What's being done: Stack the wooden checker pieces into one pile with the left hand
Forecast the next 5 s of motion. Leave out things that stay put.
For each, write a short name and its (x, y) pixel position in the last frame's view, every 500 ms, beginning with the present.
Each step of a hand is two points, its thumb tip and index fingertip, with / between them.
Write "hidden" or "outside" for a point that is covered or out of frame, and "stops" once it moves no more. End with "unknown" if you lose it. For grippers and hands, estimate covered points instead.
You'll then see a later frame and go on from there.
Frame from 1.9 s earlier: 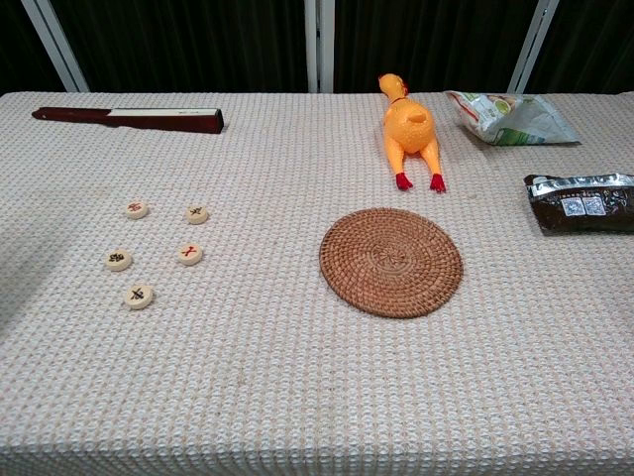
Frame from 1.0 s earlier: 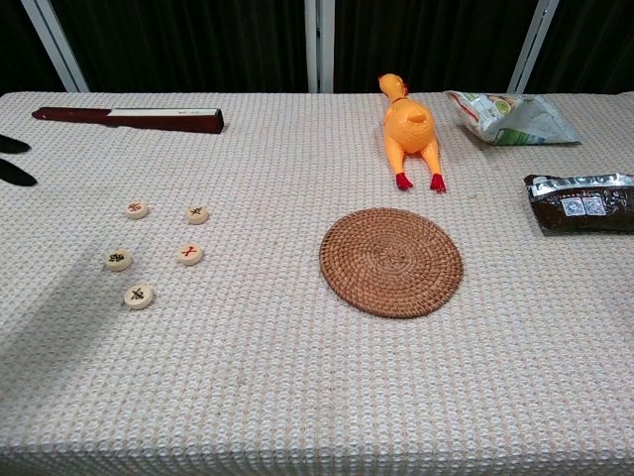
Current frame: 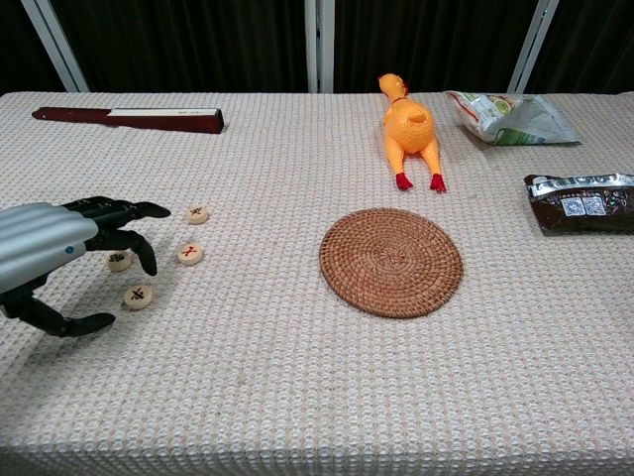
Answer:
wooden checker piece with black character: (139, 297) (135, 300) (134, 300) (134, 299) (130, 296) (111, 262) (113, 256) stops
left five-fingered robot hand: (114, 317)/(154, 274) (116, 313)/(140, 284) (120, 311)/(140, 286) (126, 313)/(148, 287) (123, 308)/(139, 283) (105, 274)/(118, 249) (107, 268)/(120, 244) (108, 265)/(125, 241) (109, 261)/(127, 235) (124, 210)/(141, 185) (118, 216)/(131, 194)

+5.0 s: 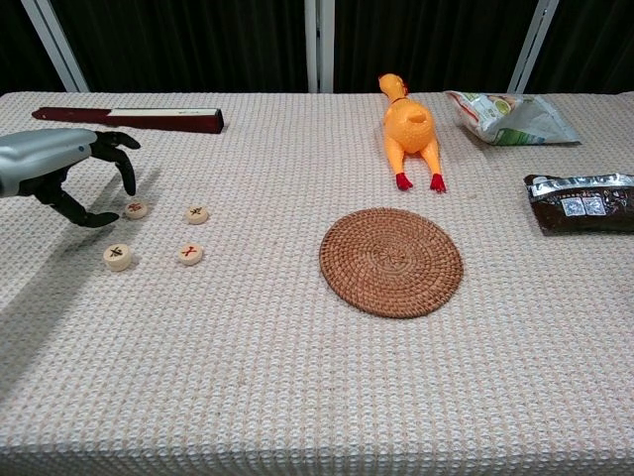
wooden checker piece with red character: (137, 209) (137, 209) (135, 211) (137, 211) (110, 250) (112, 248) (115, 247) (117, 248) (117, 248) hidden hidden
left five-fingered robot hand: (118, 216)/(131, 194) (132, 222)/(146, 201) (134, 222)/(142, 204) (135, 222)/(146, 203) (107, 263)/(121, 241) (109, 260)/(122, 238) (112, 260)/(126, 238) (114, 256)/(132, 231) (153, 259)/(170, 230) (177, 263)/(191, 235) (186, 266)/(196, 242)

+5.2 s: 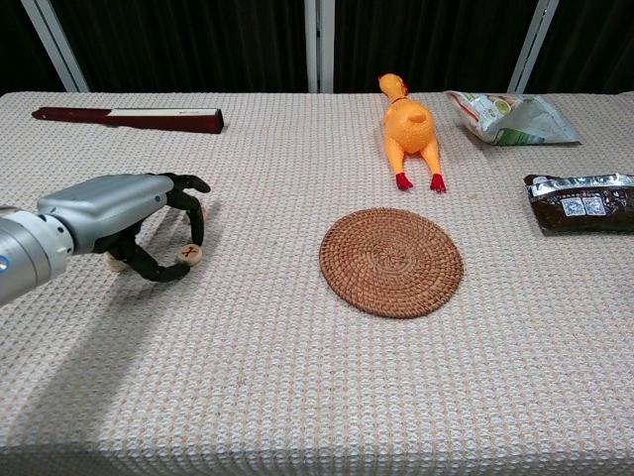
wooden checker piece with red character: (190, 254) (172, 243) (129, 234) (103, 236) (111, 240) stops
left five-fingered robot hand: (188, 268)/(197, 245) (172, 256)/(180, 233) (129, 247)/(137, 224) (103, 249)/(111, 227) (109, 253)/(119, 231) (113, 253)/(127, 227) (139, 236)/(156, 207) (176, 220)/(188, 193) (188, 223)/(197, 199) (194, 229)/(204, 204) (197, 229)/(201, 210)

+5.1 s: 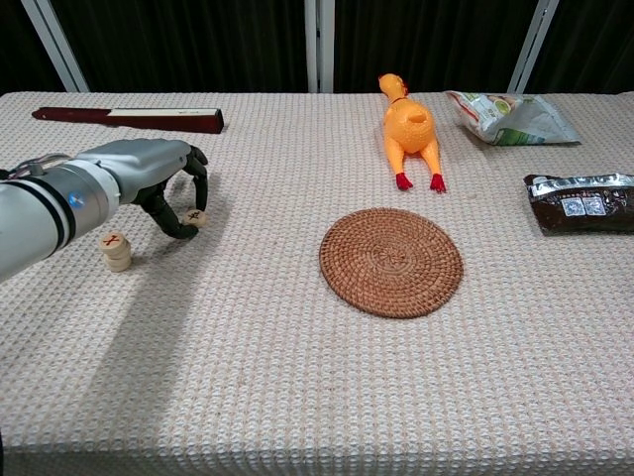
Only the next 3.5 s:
wooden checker piece with black character: (195, 219) (196, 197) (113, 220) (99, 228) (106, 235) stops
left five-fingered robot hand: (197, 229)/(200, 210) (198, 208)/(202, 187) (114, 233)/(122, 210) (101, 241)/(108, 217) (107, 247)/(113, 225) (107, 247)/(115, 223) (75, 230)/(95, 185) (14, 194)/(54, 110)

